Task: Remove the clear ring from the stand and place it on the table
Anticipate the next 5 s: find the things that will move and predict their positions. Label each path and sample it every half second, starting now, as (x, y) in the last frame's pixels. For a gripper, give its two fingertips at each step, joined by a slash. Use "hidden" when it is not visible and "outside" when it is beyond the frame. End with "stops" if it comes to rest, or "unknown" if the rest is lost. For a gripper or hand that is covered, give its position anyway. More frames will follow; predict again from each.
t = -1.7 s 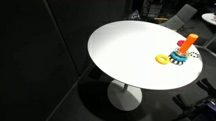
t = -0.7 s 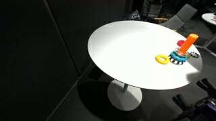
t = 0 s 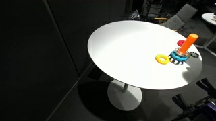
gripper: outside outside/(207, 44) (212, 41)/(199, 42) (211, 41)/(198, 43) (208, 46)/(195, 47) (205, 49)/(193, 50) (200, 51)/(187, 53) (194, 53)/(183, 55) (191, 53)/(180, 55) (188, 54)/(176, 56) (185, 54)/(174, 56)

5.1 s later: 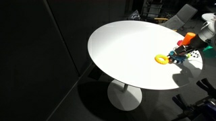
clear ring: (180, 51) (181, 49) (185, 44) (189, 39) (192, 35) (194, 30) (199, 20) (204, 20) (205, 27) (202, 35) (199, 40)
gripper: (184, 54)/(174, 56) (185, 52)/(175, 54) (189, 48)/(178, 49) (193, 42)/(181, 42) (195, 39)/(183, 38) (196, 34)/(184, 33) (201, 24)/(187, 22) (207, 25)/(193, 22) (209, 32)/(195, 31) (207, 39)/(193, 38) (205, 44)/(191, 43)

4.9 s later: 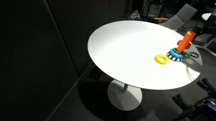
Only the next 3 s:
clear ring: (200, 39) (197, 43) (195, 48) (193, 55) stops
gripper: (205, 43)/(192, 42) (202, 47)/(189, 47) (200, 49)/(187, 49) (200, 50)/(186, 49) (202, 49)/(188, 49) (208, 43)/(193, 44) (214, 38)/(198, 40)

